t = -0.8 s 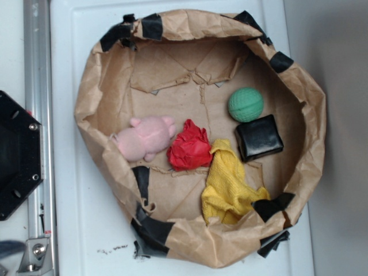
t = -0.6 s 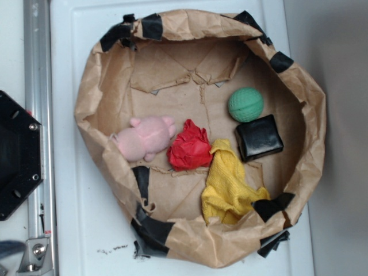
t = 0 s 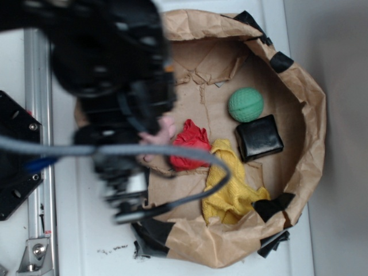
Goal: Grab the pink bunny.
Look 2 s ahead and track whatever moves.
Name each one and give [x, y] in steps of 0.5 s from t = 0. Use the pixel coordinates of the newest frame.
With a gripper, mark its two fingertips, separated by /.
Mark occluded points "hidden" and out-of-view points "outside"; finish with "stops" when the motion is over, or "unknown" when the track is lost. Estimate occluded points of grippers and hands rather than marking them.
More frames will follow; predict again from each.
pink plush bunny: [144, 138] [144, 138] [144, 138] [151, 118] [182, 92]
robot's right gripper: [107, 113]/[114, 189] [144, 111]/[155, 164] [141, 127]/[147, 174] [149, 122]/[156, 164] [187, 87]/[196, 139]

